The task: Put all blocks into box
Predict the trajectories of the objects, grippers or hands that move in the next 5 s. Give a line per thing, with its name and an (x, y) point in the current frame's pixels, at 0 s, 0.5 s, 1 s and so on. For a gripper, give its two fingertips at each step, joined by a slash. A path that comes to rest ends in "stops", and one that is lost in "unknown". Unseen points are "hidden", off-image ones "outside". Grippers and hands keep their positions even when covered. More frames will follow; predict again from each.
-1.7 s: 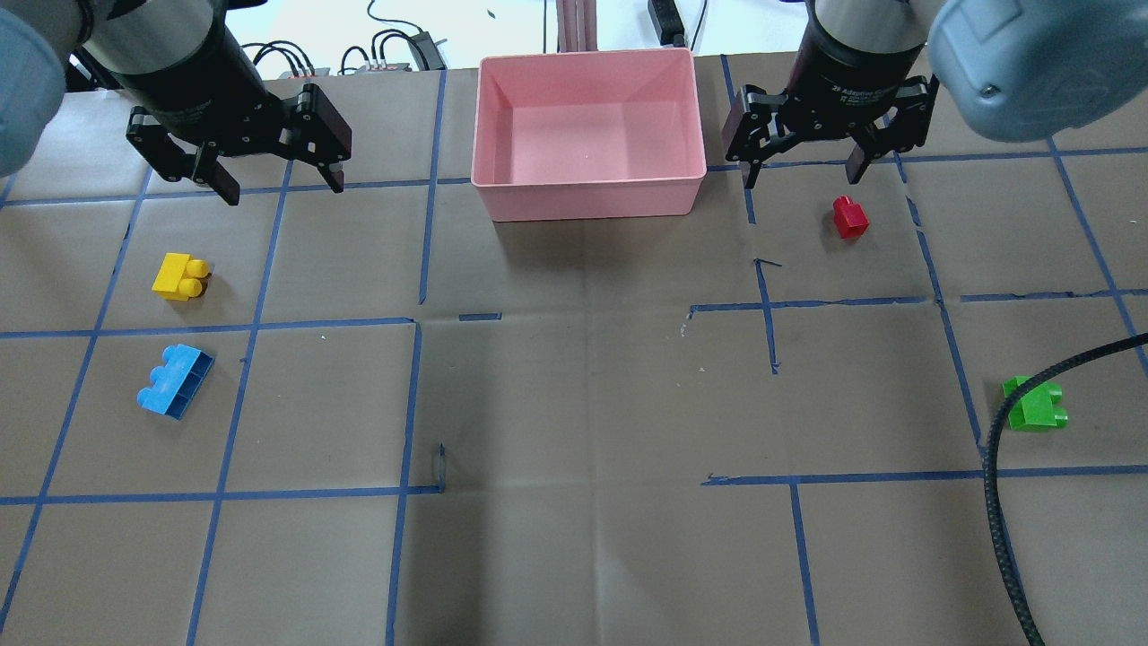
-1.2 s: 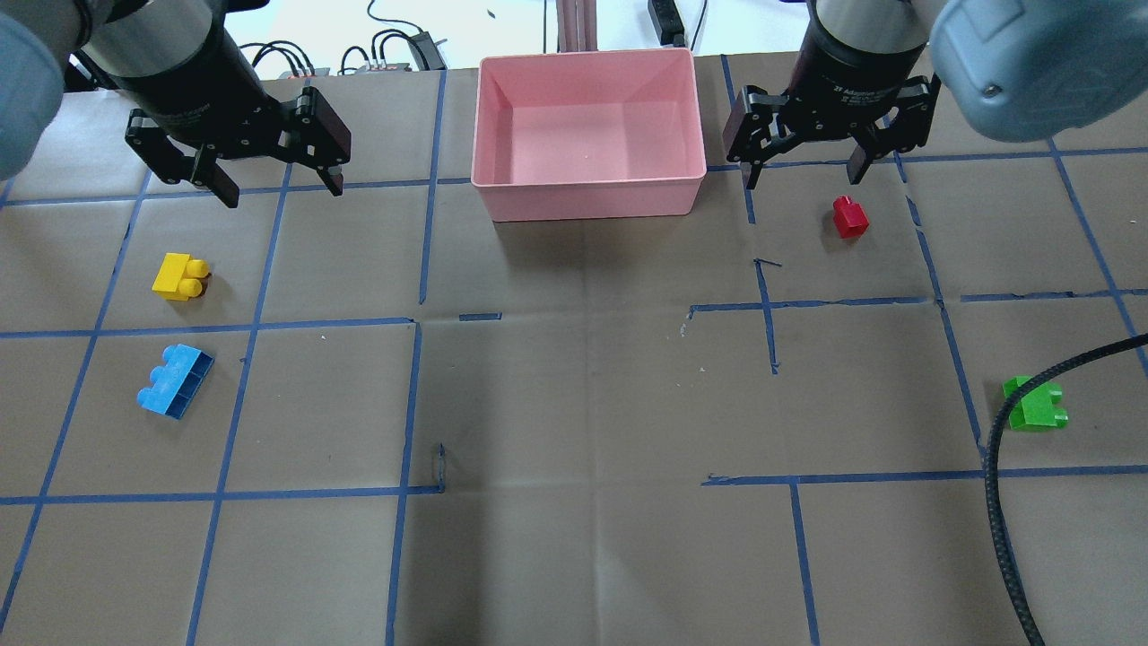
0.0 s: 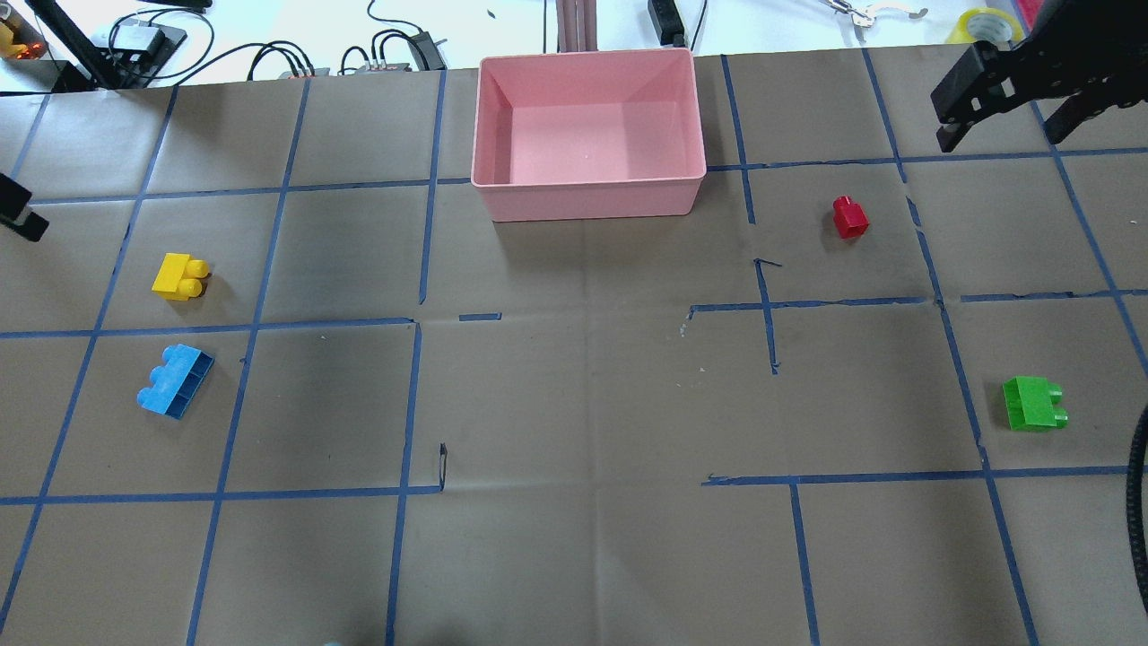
blue block: (174, 380) (174, 380) (174, 380) (174, 380) (174, 380) (174, 380) (174, 380) (174, 380) (173, 382) (168, 385) (123, 335)
robot's left gripper: outside/(44, 235) outside outside/(47, 326) (66, 325)/(123, 339) (114, 328)/(166, 343) (143, 350)/(191, 364) (155, 360)/(201, 374) (166, 369)/(211, 382) (174, 370)/(207, 381) (164, 373)/(195, 383) (120, 330)/(154, 342)
robot's right gripper: (943, 147)/(1041, 139) (1012, 175)/(1106, 166) (1025, 219)/(1115, 213) (1050, 252)/(1142, 250) (1025, 292)/(1110, 293) (1029, 311)/(1106, 315) (1014, 344)/(1089, 348) (1010, 373)/(1083, 378) (1008, 390)/(1080, 396) (1011, 406)/(1085, 412) (1010, 414)/(1083, 420)

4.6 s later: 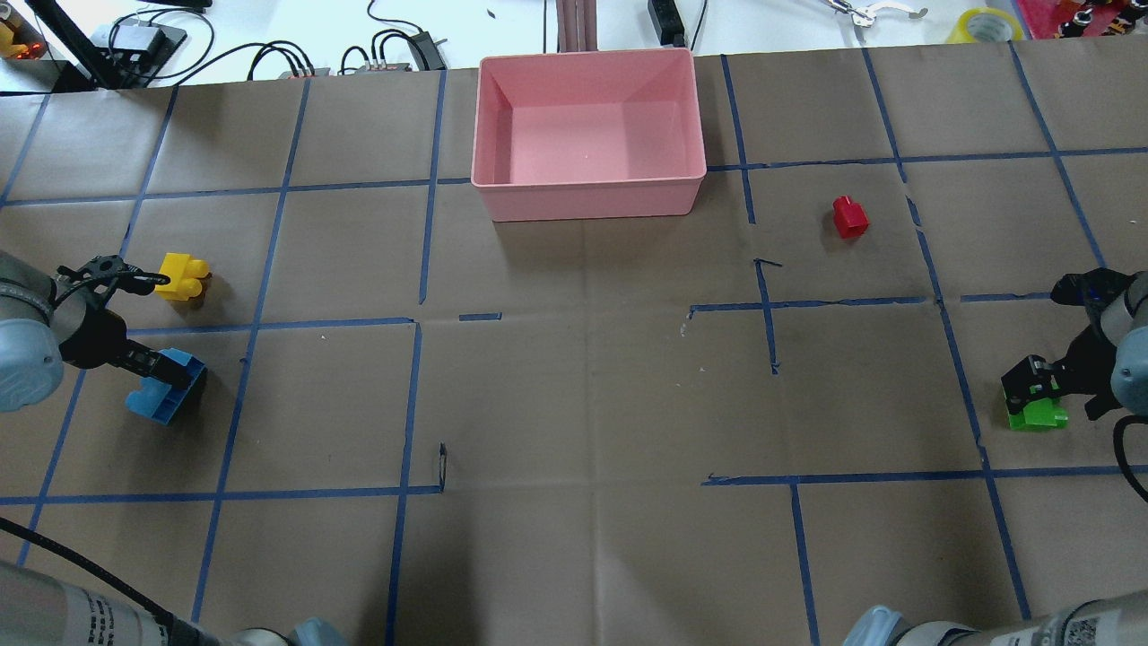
blue block: (165, 386) (108, 316) (123, 226) (260, 179) (405, 135) (528, 110) (555, 157) stops
green block: (1035, 404) (1035, 404) (1035, 404) (1036, 403) (1038, 401) (1040, 398) (1050, 384) (1074, 348) (1050, 273) (819, 127) (686, 96)
robot's left gripper: (159, 370)/(190, 381) (105, 305)/(140, 318) (135, 182)/(176, 192) (286, 99)/(329, 95) (455, 84)/(497, 69) (515, 115)/(553, 102) (505, 116)/(557, 100) (476, 77)/(539, 60) (359, 39)/(429, 30) (202, 46)/(270, 49) (79, 126)/(137, 136)
robot's right gripper: (1012, 409)/(1085, 415) (1010, 415)/(1082, 421) (1012, 414)/(1078, 420) (1013, 413)/(1079, 419) (1020, 419)/(1061, 423) (1035, 422)/(1050, 423) (1044, 412)/(1058, 414) (1069, 370)/(1084, 371) (1005, 236)/(1018, 237) (802, 153)/(814, 155) (650, 108)/(660, 110)

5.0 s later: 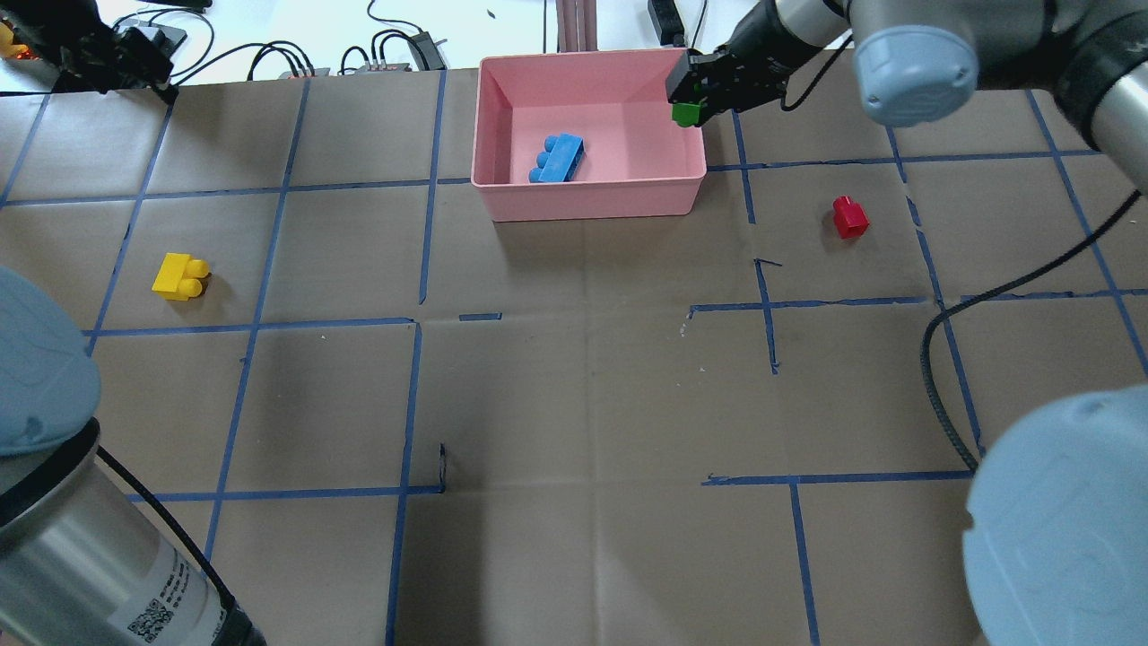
green block: (689, 95) (627, 107) (602, 175) stops
yellow block: (179, 276) (179, 276) (179, 276) (179, 276) (179, 276) (176, 272) (173, 268) (150, 222) (161, 141) (322, 88) (420, 101)
robot's left gripper: (82, 121)/(140, 131) (88, 206)/(143, 216) (115, 237)/(169, 248) (152, 258)/(201, 267) (160, 269)/(208, 278) (169, 276)/(205, 283) (167, 271)/(199, 277) (130, 225)/(165, 231) (136, 137)/(176, 138) (310, 88)/(353, 79) (472, 86)/(510, 72)
robot's right gripper: (653, 108)/(664, 110) (615, 102)/(626, 104) (595, 102)/(643, 109) (628, 83)/(688, 86) (746, 68)/(815, 60) (795, 118)/(860, 106) (814, 183)/(874, 171) (817, 210)/(873, 200) (829, 232)/(885, 224) (830, 229)/(884, 222) (832, 232)/(875, 226)

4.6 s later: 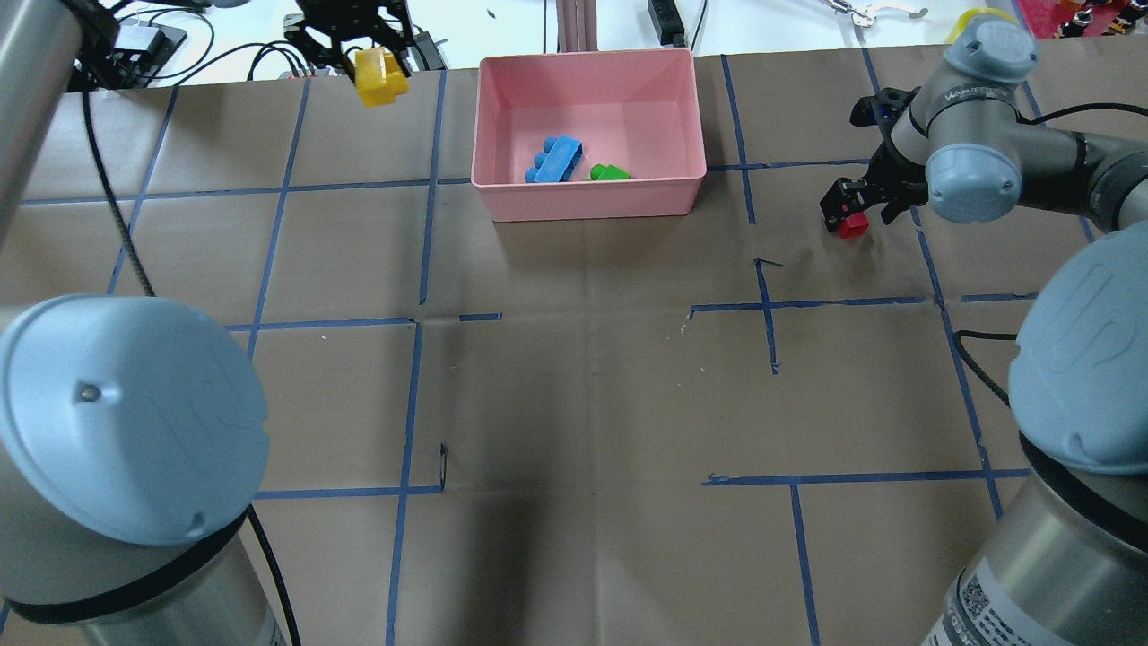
yellow block: (378, 75) (435, 110) (492, 146) (515, 160) stops
red block: (850, 217) (853, 214) (856, 211) (856, 188) (852, 152) (756, 146) (671, 131) (642, 105) (641, 112) (644, 129) (648, 145)
robot's left gripper: (363, 82)/(406, 70) (493, 93)/(531, 79) (504, 107)/(547, 92) (478, 68)/(539, 47) (365, 35)/(438, 19) (290, 101)/(370, 92) (273, 146)/(357, 141) (261, 163)/(348, 161) stops
robot's right gripper: (830, 228)/(883, 221) (832, 233)/(873, 228) (840, 231)/(867, 228) (854, 200)/(875, 197) (848, 167)/(871, 164) (747, 158)/(770, 160) (646, 136)/(667, 144) (625, 109)/(645, 117) (618, 99)/(661, 114) (659, 119)/(721, 126) (719, 127)/(794, 123)

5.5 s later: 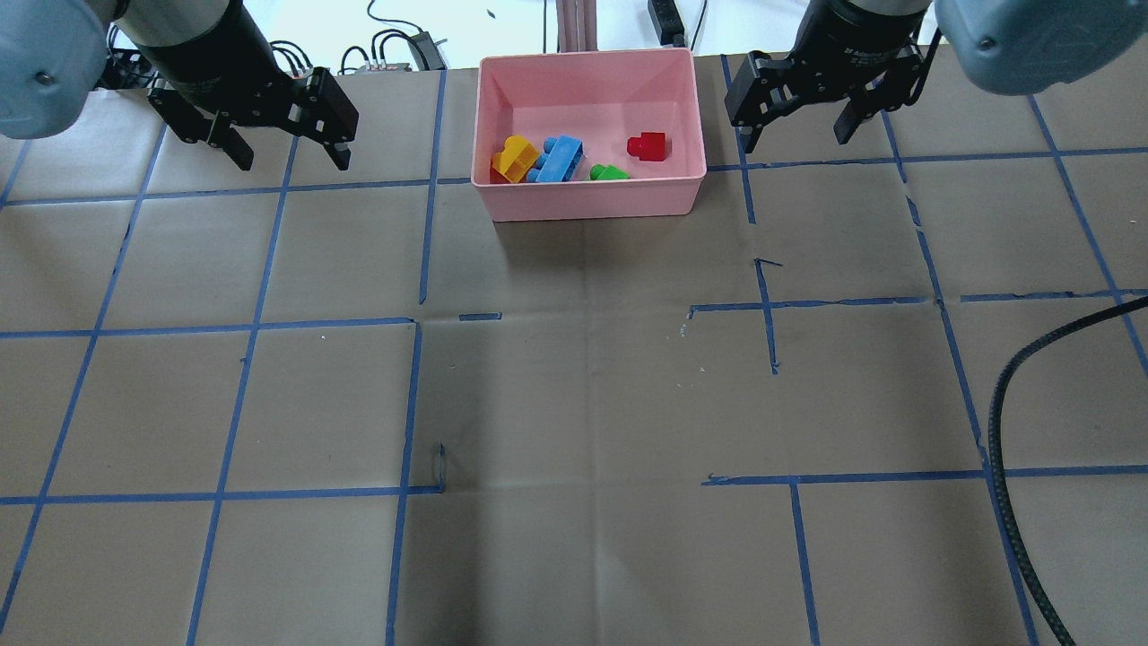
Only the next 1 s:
robot's right gripper: (747, 148)/(833, 141) (781, 204)/(875, 191) (803, 222)/(902, 209)

